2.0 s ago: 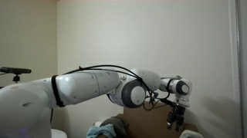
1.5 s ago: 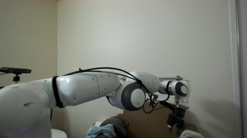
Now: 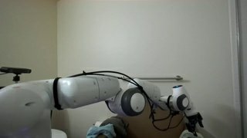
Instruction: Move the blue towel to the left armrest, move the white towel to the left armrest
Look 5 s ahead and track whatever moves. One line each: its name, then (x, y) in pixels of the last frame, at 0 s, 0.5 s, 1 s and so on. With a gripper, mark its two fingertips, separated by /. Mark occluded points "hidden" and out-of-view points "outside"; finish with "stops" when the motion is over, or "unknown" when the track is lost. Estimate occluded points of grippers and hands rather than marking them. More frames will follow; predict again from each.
white patterned towel: (191, 135) (191, 135) (191, 135) (191, 135) (191, 135) (191, 135) (192, 135) (192, 132) (193, 126) (193, 123) (193, 123)
gripper: (196, 136)/(202, 128) (192, 136)/(198, 129) outside/(198, 134) (192, 136)/(200, 130) outside/(199, 135) outside outside (197, 130)/(198, 129) (197, 116)/(198, 115) (194, 107)/(195, 106) (197, 107)/(197, 107)

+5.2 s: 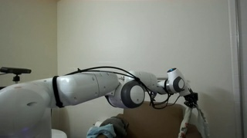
white patterned towel: (194, 123) (195, 123) (199, 119) (203, 115) (202, 117) (200, 120) (198, 123) (195, 125) (193, 128) (194, 128) (193, 134)
gripper: (197, 108)/(197, 107) (198, 109)/(198, 108) (203, 99)/(204, 98) (208, 90)/(208, 89) (207, 106)/(207, 105) (203, 106)/(204, 105) (195, 105)/(195, 104) (190, 112)/(190, 112) (192, 117)/(192, 116) (192, 120)/(192, 120) outside

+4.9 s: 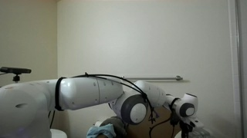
white patterned towel: (193, 134) hidden hidden hidden hidden (171, 133) (157, 136) (145, 135) (137, 125) (128, 110) (119, 108)
gripper: outside outside outside outside (172, 133)/(171, 132) (176, 126)/(175, 125) (159, 136)/(158, 135) (146, 134)/(145, 133) (136, 108)/(135, 108) (125, 82)/(124, 82) (124, 78)/(123, 78)

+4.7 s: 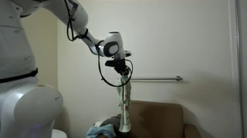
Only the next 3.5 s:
white patterned towel: (125, 103) (114, 112) (105, 119) (102, 123) (101, 128) (102, 132) hidden hidden
light blue towel: (101, 131) (101, 131) (101, 132) (101, 132) (100, 134) (100, 136) hidden hidden
gripper: (124, 78)/(123, 77) (119, 83)/(118, 82) (102, 94)/(101, 94) (93, 103)/(92, 103) (96, 108)/(92, 107) (104, 102)/(96, 99) (106, 99)/(96, 95) (115, 104)/(104, 102)

